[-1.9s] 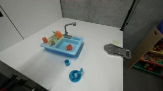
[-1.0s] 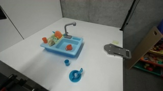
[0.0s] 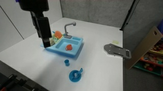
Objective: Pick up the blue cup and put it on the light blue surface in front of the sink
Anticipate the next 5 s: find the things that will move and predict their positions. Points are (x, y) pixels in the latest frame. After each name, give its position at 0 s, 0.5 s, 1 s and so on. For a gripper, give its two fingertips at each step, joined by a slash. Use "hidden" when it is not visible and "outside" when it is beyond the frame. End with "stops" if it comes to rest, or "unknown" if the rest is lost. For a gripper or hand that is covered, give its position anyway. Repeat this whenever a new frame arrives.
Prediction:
gripper: (47, 47)/(42, 38) (64, 55)/(60, 45) (71, 61)/(67, 51) (70, 61)/(67, 51) (70, 63)/(66, 53) (68, 62)/(63, 54) (68, 64)/(61, 57) (68, 64)/(61, 59) (68, 65)/(61, 59) (69, 63)/(62, 58) (70, 63)/(63, 59)

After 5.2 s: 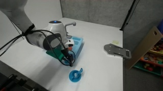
small blue cup: (67, 63) (67, 63) (67, 63) (68, 59) (69, 56) (70, 53) (70, 52) (70, 52) (71, 50) (72, 50) (73, 50)
gripper: (70, 63)/(63, 59) (71, 64)/(64, 60) (69, 64)/(66, 62) (70, 63)/(66, 61) (72, 59)/(68, 57) (71, 54)/(68, 52) (71, 54)/(68, 52) (71, 54)/(68, 52) (73, 51)/(69, 49) (74, 50)/(71, 48) (75, 50)/(72, 49)

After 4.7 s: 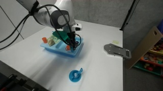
gripper: (74, 50)/(71, 48) (75, 51)/(72, 49) (75, 51)/(72, 49) (75, 50)/(72, 48) (75, 50)/(72, 48) (75, 50)/(72, 48) (77, 51)/(71, 47) (77, 51)/(71, 47) (77, 49)/(70, 46) (75, 48)/(67, 44) (70, 42)/(61, 38)

